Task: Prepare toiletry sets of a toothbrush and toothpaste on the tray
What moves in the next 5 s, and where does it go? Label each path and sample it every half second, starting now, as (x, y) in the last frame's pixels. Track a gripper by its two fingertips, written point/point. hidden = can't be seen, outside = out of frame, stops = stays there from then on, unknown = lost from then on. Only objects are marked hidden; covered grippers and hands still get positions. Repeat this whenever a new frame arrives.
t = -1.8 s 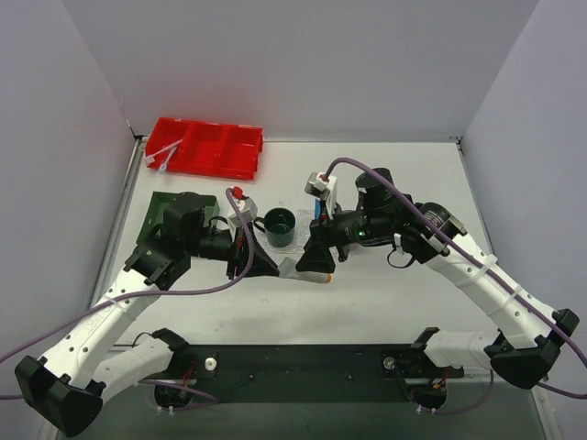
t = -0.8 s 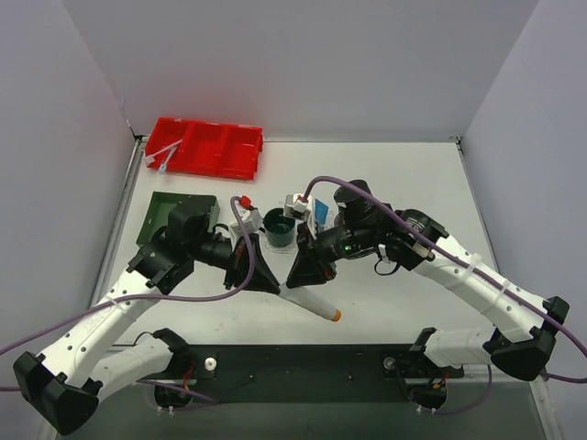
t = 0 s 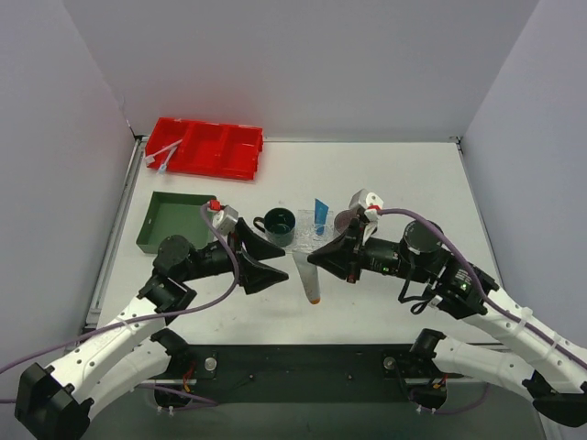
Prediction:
white toothpaste tube with orange cap: (307, 276) (295, 260) (296, 269) (293, 281) (290, 286) (289, 284) (303, 268) (310, 241) (308, 215) (307, 205) (307, 203)
robot's left gripper: (285, 252)/(288, 274) (305, 258)/(306, 276) (306, 268)/(306, 273) (300, 285)/(300, 291) (297, 289)/(298, 294) (296, 287)/(297, 293) (288, 263)/(294, 287) (237, 184)/(258, 194) (211, 190)/(236, 195) (204, 189)/(229, 193) (204, 189)/(229, 193)
robot's right gripper: (307, 257)/(308, 254) (298, 242)/(300, 239) (300, 241)/(302, 237) (296, 252)/(306, 238) (296, 270)/(303, 260) (299, 269)/(302, 265) (306, 262)/(308, 259) (318, 223)/(321, 221) (310, 203)/(313, 202) (306, 191)/(309, 189) (303, 190)/(306, 189)

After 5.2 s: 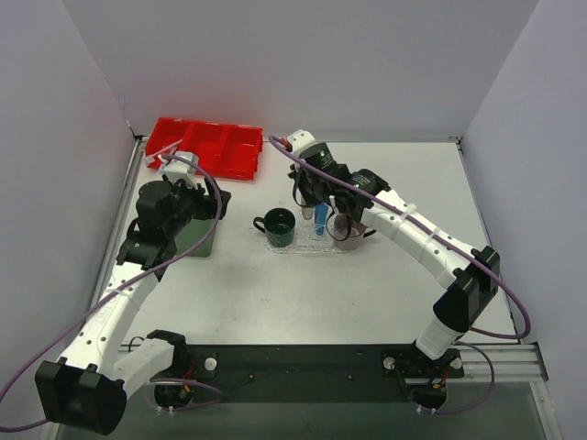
white toothpaste tube with orange cap: (307, 202) (308, 204) (310, 209) (310, 211) stops
robot's left gripper: (204, 189)/(229, 193) (205, 189)/(229, 193) (205, 190)/(230, 194) (205, 190)/(229, 194) (205, 191)/(230, 194) (206, 191)/(230, 195) (206, 191)/(230, 195) (186, 194)/(209, 191) (148, 177)/(170, 170) (149, 179)/(171, 174) (152, 180)/(171, 177)
robot's right gripper: (305, 190)/(308, 188) (305, 194)/(308, 192) (309, 198)/(312, 196) (307, 199)/(310, 198) (306, 201)/(309, 200) (303, 204)/(312, 199) (299, 204)/(318, 195) (315, 193)/(338, 183) (349, 205)/(375, 197) (353, 206)/(378, 199) (351, 208)/(373, 202)

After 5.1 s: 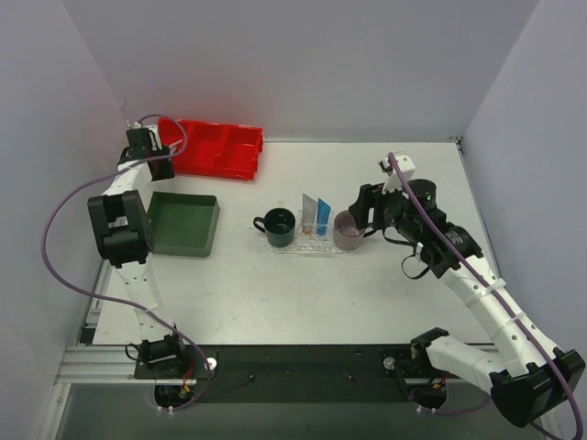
wrapped blue toothbrush: (169, 159) (167, 156) (167, 151) (168, 145) (171, 145) hidden hidden (167, 152) (246, 184) (269, 231) (274, 261)
robot's left gripper: (153, 178)/(170, 175) (163, 176)/(168, 175) (160, 171)/(165, 171) (158, 173)/(163, 172) (163, 171)/(168, 171) (163, 176)/(168, 176) (162, 178)/(167, 178) (152, 168)/(157, 168) (225, 199)/(230, 202) (240, 244)/(244, 247) (247, 271)/(250, 276)
robot's right gripper: (351, 208)/(374, 202) (352, 208)/(374, 203) (354, 209)/(377, 203) (354, 210)/(377, 204) (354, 210)/(377, 204) (354, 213)/(376, 207) (354, 214)/(376, 208) (357, 214)/(380, 208) (325, 243)/(340, 224) (299, 259)/(311, 232) (291, 269)/(301, 240)

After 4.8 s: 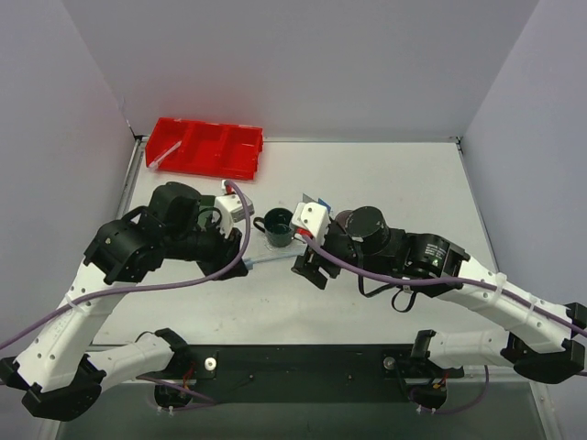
wrapped blue toothbrush: (273, 258) (276, 268) (278, 263) (287, 242) (293, 224) (293, 220) (297, 223) (299, 243) (300, 264) stops
robot's left gripper: (244, 267)/(247, 271) (250, 276)/(253, 280) (258, 262)/(265, 275) (254, 244)/(267, 271) (292, 254)/(302, 276) (306, 251)/(311, 260) (308, 258)/(308, 258) (290, 278)/(290, 278) (289, 286)/(289, 286) (289, 286)/(289, 286) (286, 277)/(290, 294)
robot's right gripper: (293, 267)/(303, 238) (287, 272)/(295, 245) (290, 274)/(291, 269) (291, 255)/(294, 251) (282, 231)/(286, 228) (281, 230)/(285, 227) (284, 239)/(299, 227) (329, 241)/(350, 220) (314, 261)/(331, 243) (317, 255)/(326, 245) (319, 254)/(324, 248)

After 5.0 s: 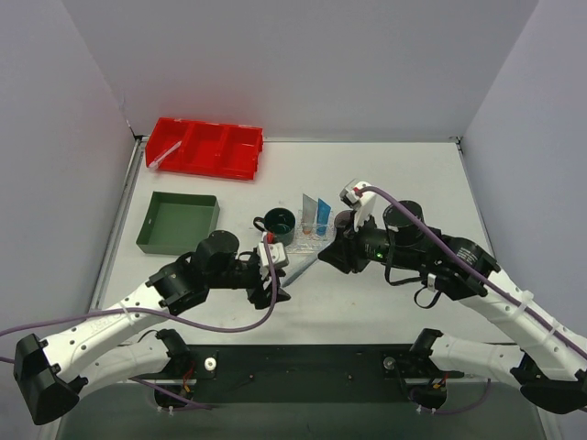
wrapped blue toothbrush: (302, 266) (334, 247) (331, 229) (330, 227) (325, 230) (321, 231) (319, 232) (318, 233) stops
robot's left gripper: (285, 274)/(290, 296) (253, 223)/(271, 239) (209, 186)/(231, 188) (207, 185)/(229, 187) (207, 186)/(229, 187) (207, 186)/(229, 188) (208, 186)/(229, 188) (207, 186)/(229, 188) stops
robot's right gripper: (320, 254)/(326, 248) (342, 247)/(349, 242) (347, 229)/(355, 224) (353, 228)/(361, 225) (346, 230)/(354, 226) (341, 230)/(348, 227) (334, 231)/(341, 228) (332, 232)/(339, 228) (330, 231)/(337, 227) (325, 233)/(334, 229) (320, 238)/(344, 226)

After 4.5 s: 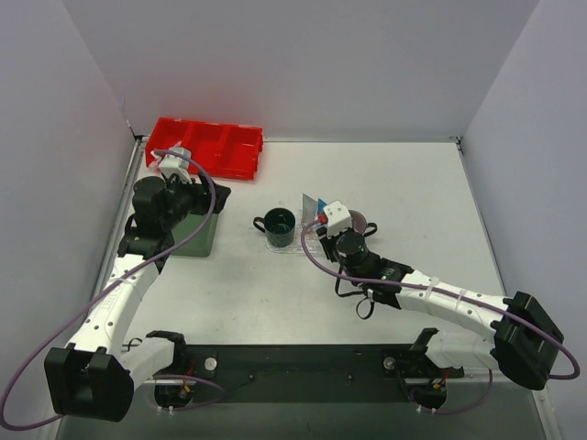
wrapped white toothbrush: (165, 155) (165, 155) (165, 155) (165, 155) (165, 155) (165, 155) (165, 155) (165, 156) (166, 156) (169, 154) (178, 156)
robot's left gripper: (207, 186)/(229, 188) (202, 188)/(225, 191) (156, 187)/(184, 188) (148, 174)/(173, 173) (141, 165)/(165, 164) (145, 175)/(167, 175) (146, 175)/(165, 174) (146, 174)/(163, 174) (152, 170)/(158, 171) (156, 175)/(156, 175) (151, 170)/(151, 170)
robot's right gripper: (324, 234)/(335, 229) (319, 239)/(344, 226) (322, 224)/(350, 211) (354, 216)/(381, 207) (357, 222)/(382, 214) (358, 225)/(381, 218) (359, 224)/(378, 219) (358, 225)/(376, 220) stops

